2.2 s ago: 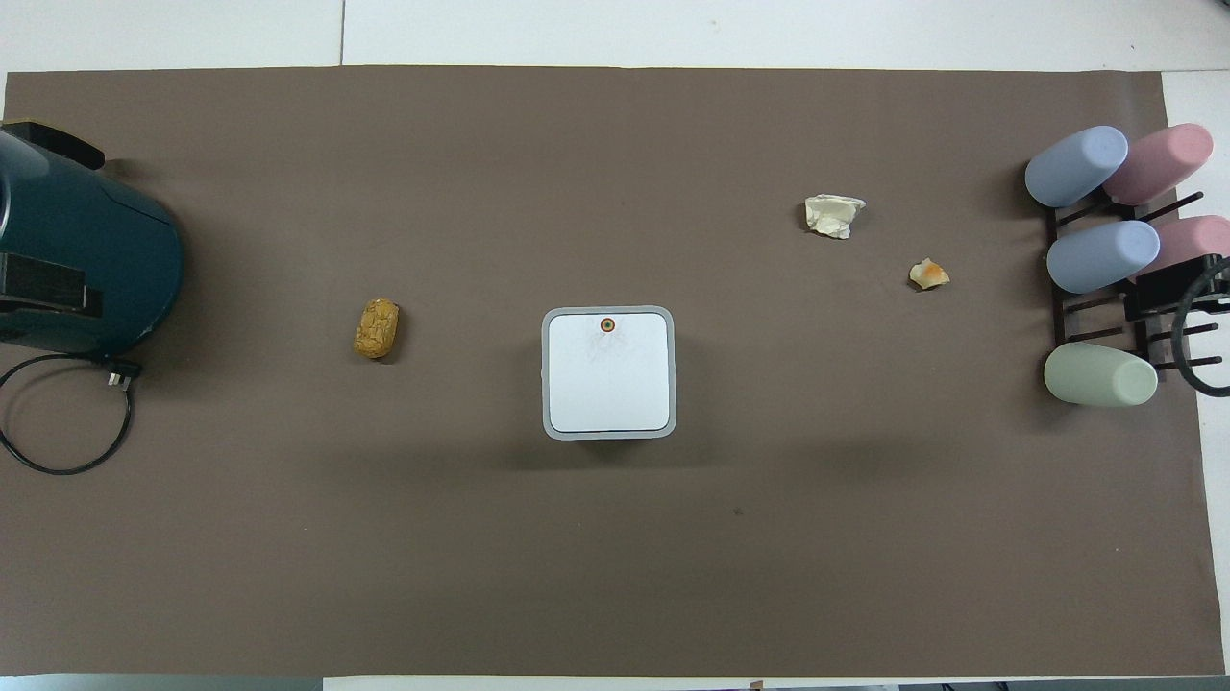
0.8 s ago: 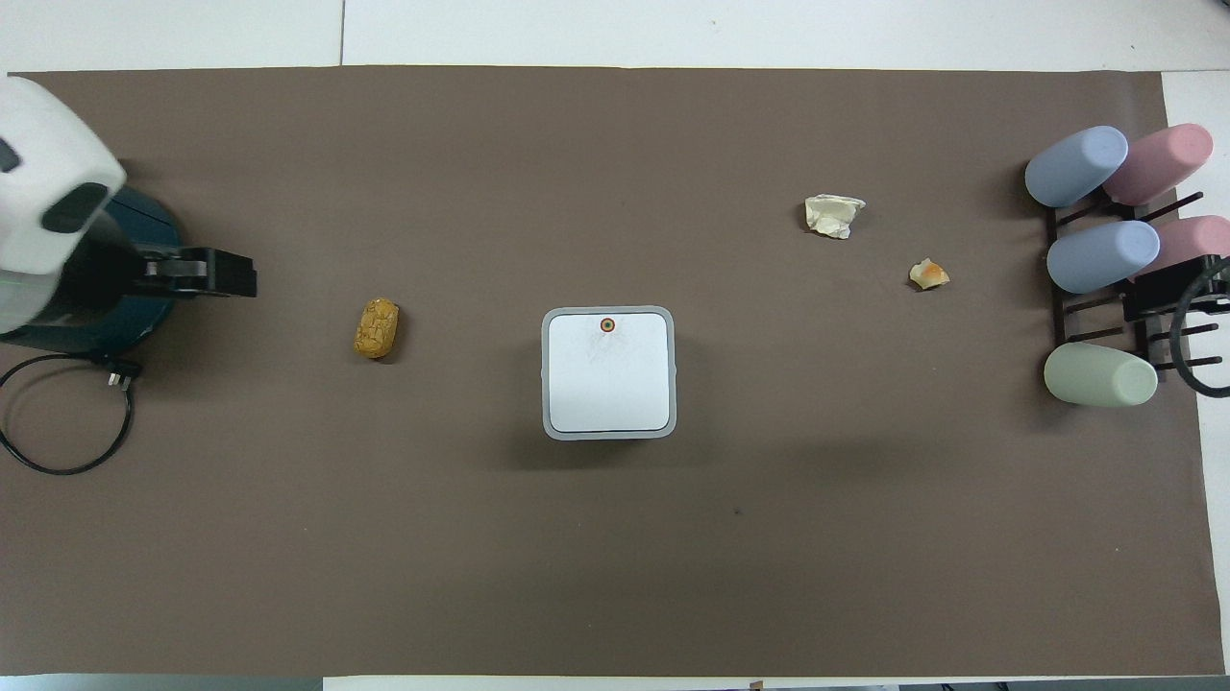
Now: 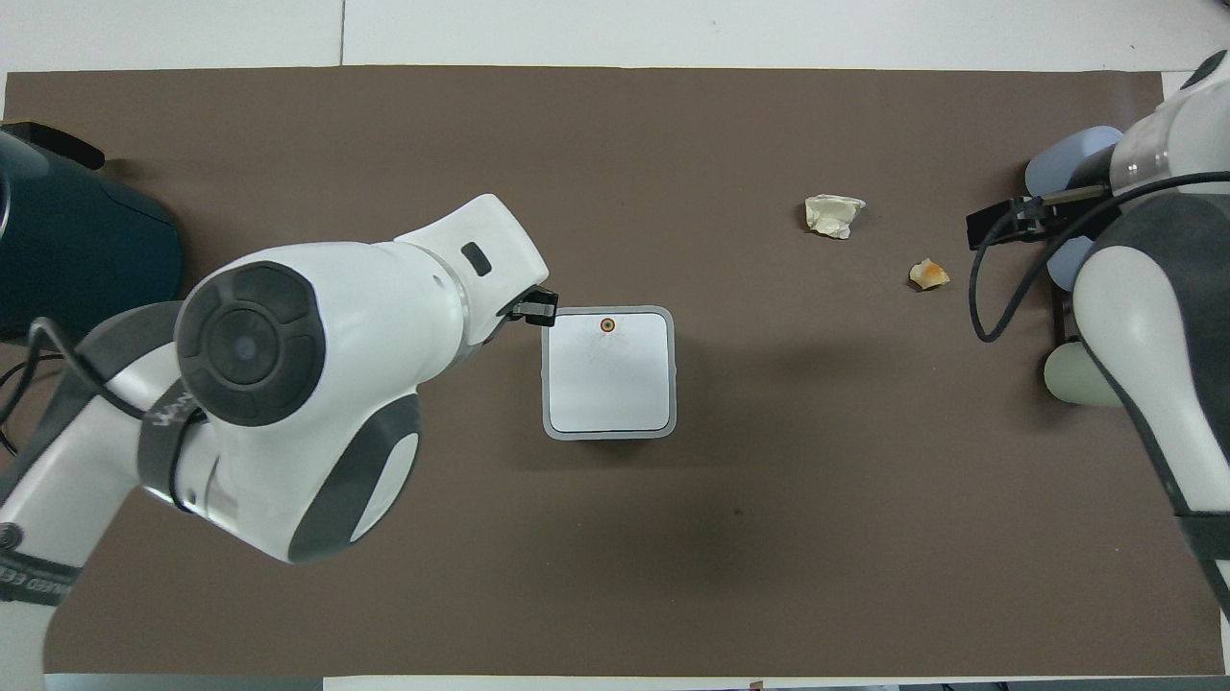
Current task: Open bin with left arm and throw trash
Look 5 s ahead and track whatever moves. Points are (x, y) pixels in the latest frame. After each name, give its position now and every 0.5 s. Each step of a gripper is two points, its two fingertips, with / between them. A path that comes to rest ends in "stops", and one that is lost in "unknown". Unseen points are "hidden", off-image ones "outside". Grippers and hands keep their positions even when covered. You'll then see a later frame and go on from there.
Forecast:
white bin lid: (607, 372) (607, 372) (607, 372) (607, 382) (607, 418) stops
crumpled white paper: (832, 215) (832, 215) (832, 215) (832, 215) (830, 214) (821, 206) (747, 232) hidden (628, 382) stops
golden brown bread roll: hidden (377, 328) (377, 328) (377, 328) hidden (377, 328) (377, 328) (377, 328) (381, 326) (369, 308) (417, 312)
robot's left gripper: (536, 285)/(535, 285) (600, 300)/(600, 300) (608, 319)/(607, 319) (593, 340)/(592, 340) (482, 373)/(481, 373) (372, 358)/(362, 358) (324, 324)/(248, 314) (382, 315)/(310, 302) (409, 341)/(358, 330) (394, 312)/(365, 306) (420, 302)/(385, 294)
robot's right gripper: (1051, 218)/(961, 231) (968, 177)/(888, 193) (896, 172)/(828, 191) (869, 182)/(808, 208) (860, 208)/(811, 230) (842, 212)/(839, 213) (787, 229)/(785, 229) (637, 330)/(636, 330) (639, 380)/(636, 379) (667, 380)/(609, 372) (824, 275)/(747, 271)

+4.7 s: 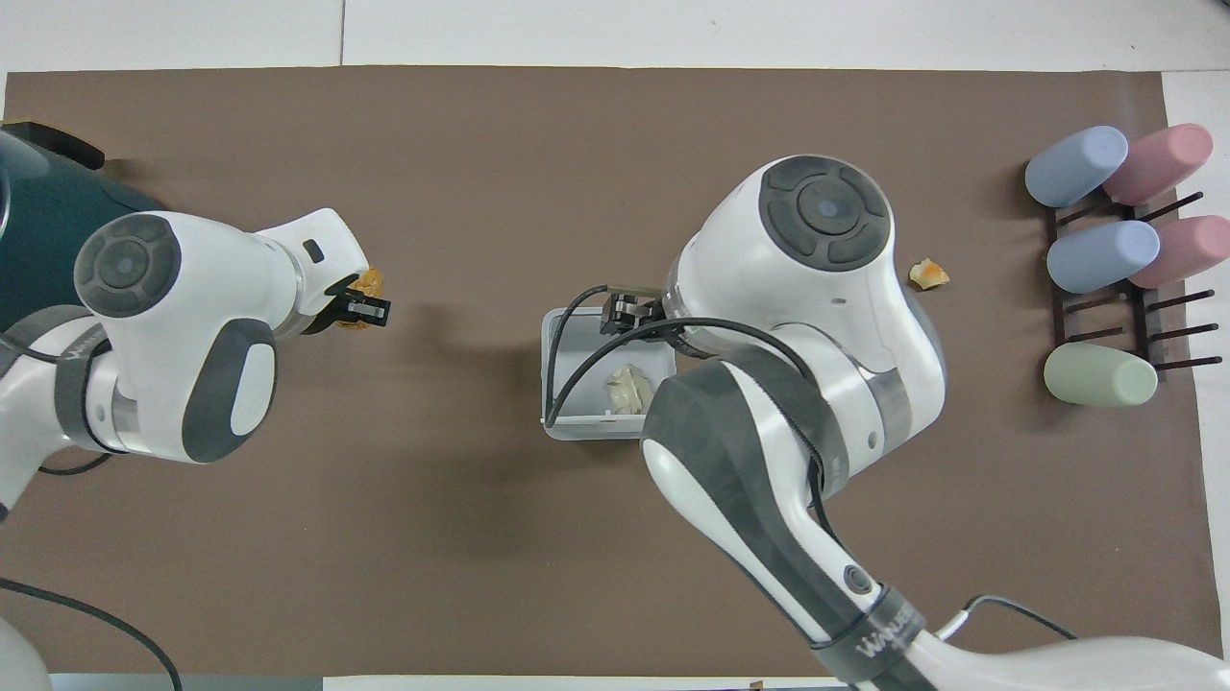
golden brown bread roll: (359, 298) (450, 321) hidden hidden (607, 369) stops
small bread scrap: (928, 274) hidden (928, 274) (928, 274) (928, 274) (926, 273) (904, 256) hidden hidden hidden (573, 353)
robot's left gripper: (377, 305)/(345, 298) (491, 323)/(457, 314) (615, 358)/(582, 349) (642, 373)/(566, 350) (488, 308)/(406, 304) (294, 297)/(206, 296) (190, 290)/(92, 291) (147, 290)/(43, 293) (153, 299)/(50, 301) stops
robot's right gripper: (701, 348)/(628, 336) (891, 257)/(813, 260) (968, 236)/(896, 253) (964, 238)/(901, 259) (957, 262)/(898, 283) (940, 276)/(915, 285) (907, 265)/(901, 267) (699, 314)/(693, 313) (651, 327)/(646, 326) (624, 364)/(603, 360) (676, 350)/(600, 329)

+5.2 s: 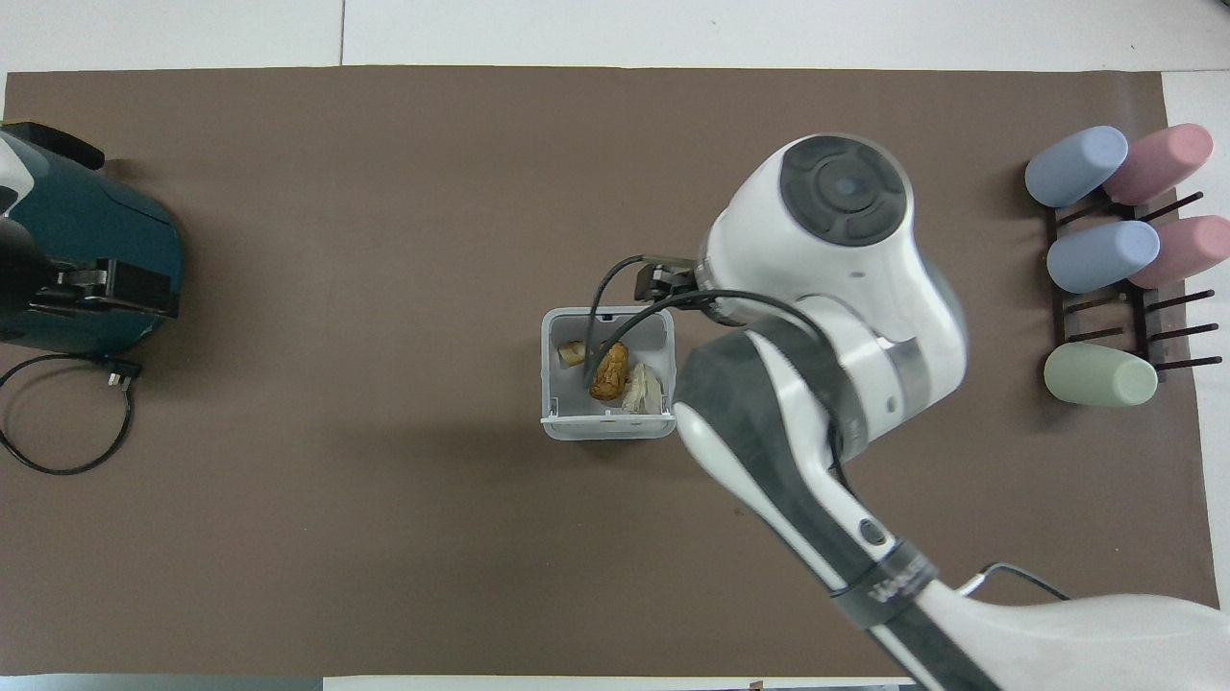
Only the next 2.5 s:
robot's left gripper: (166, 301)/(69, 302) (335, 349)/(318, 347) (502, 429)/(501, 428) (493, 404)/(459, 400) (265, 300)/(164, 297) (154, 261)/(48, 266)
robot's right gripper: (740, 319)/(660, 304) (966, 281)/(874, 270) (1073, 306)/(972, 295) (1091, 326)/(986, 318) (1116, 318)/(1012, 307) (1116, 319)/(1011, 308)

